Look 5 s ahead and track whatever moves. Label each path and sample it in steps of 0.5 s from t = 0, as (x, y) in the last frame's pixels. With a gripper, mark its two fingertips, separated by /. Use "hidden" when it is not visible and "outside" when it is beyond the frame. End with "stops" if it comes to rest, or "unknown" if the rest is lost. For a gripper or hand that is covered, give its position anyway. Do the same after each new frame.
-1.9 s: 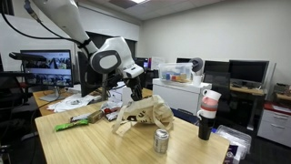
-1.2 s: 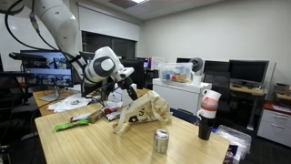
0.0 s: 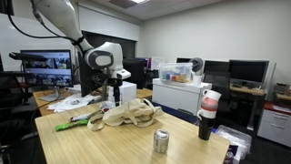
cream canvas tote bag: (130, 113) (131, 117) (132, 120) (132, 123) stops
gripper: (118, 106)/(117, 100) (124, 118)/(124, 111) (131, 130)/(131, 126) (134, 130)/(134, 129) (136, 121)/(135, 117) (133, 108)/(131, 101) (126, 107)/(124, 101) (121, 114)/(119, 108) (118, 120)/(117, 114) (121, 123)/(120, 117) (123, 125)/(122, 120)

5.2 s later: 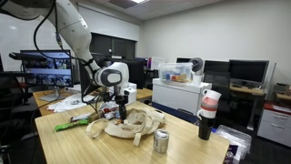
cream canvas tote bag: (133, 124) (134, 124) (136, 124) (137, 125) (138, 125) stops
orange and white snack bar: (118, 122) (120, 121) (121, 121) (122, 121) (123, 121) (123, 121) (123, 121) (123, 122) (124, 122) (125, 123) (126, 123)
gripper: (123, 125)/(122, 121) (124, 125)/(124, 122) (126, 124)/(125, 122) (129, 121)/(128, 118) (130, 120)/(128, 116) (128, 119)/(126, 114) (126, 122)/(124, 117) (124, 126)/(123, 121) (124, 127)/(122, 123) (123, 126)/(120, 124) (123, 127)/(121, 126)

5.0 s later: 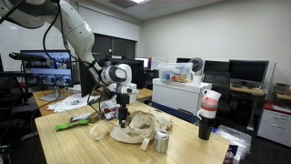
orange and white snack bar: (126, 123) (126, 124) (126, 124) (127, 121) (127, 109) (122, 110) (118, 120) (116, 124) stops
gripper: (123, 127)/(121, 126) (123, 126)/(123, 126) (124, 125)/(124, 125) (127, 121)/(126, 121) (125, 108)/(125, 108) (119, 104)/(119, 103) (118, 104)/(116, 103) (123, 112)/(119, 109) (124, 123)/(121, 120) (126, 131)/(124, 127) (133, 132)/(132, 128)

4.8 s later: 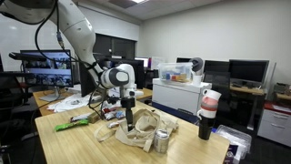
gripper: (130, 131)/(130, 127) (132, 132)/(132, 129) (130, 129)/(130, 129) (127, 125)/(127, 125) (127, 124)/(126, 123) (129, 117)/(127, 114) (133, 109)/(131, 107) (131, 113)/(130, 112) (135, 118)/(135, 118) (138, 122)/(138, 122) (142, 123)/(142, 123)

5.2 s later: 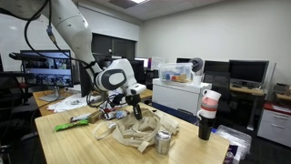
cream canvas tote bag: (142, 128) (141, 130) (141, 134) (141, 139) stops
silver drink can: (163, 142) (163, 142) (167, 145) (172, 148) stops
gripper: (142, 124)/(142, 124) (142, 125)/(142, 125) (147, 130)/(147, 130) (148, 134)/(148, 134) (146, 125)/(146, 125) (142, 119)/(142, 119) (134, 125)/(134, 125) (133, 129)/(133, 129) (133, 138)/(133, 138) (136, 139)/(136, 139) (135, 140)/(138, 137)

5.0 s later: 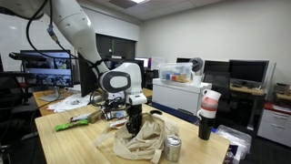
cream canvas tote bag: (142, 138) (142, 137) (142, 137) (142, 137) (142, 138) (143, 138) (143, 137) (139, 133) (131, 132) stops
white and navy snack packet: hidden hidden hidden hidden hidden hidden hidden (137, 122) (128, 117) (115, 118) (116, 110)
gripper: (135, 140)/(138, 137) (139, 135)/(141, 133) (140, 133)/(143, 129) (137, 132)/(140, 127) (138, 137)/(141, 133) (141, 135)/(142, 135) (141, 134)/(141, 133) (136, 121)/(136, 121) (124, 115)/(124, 115) (106, 116)/(106, 116) (108, 108)/(108, 108)

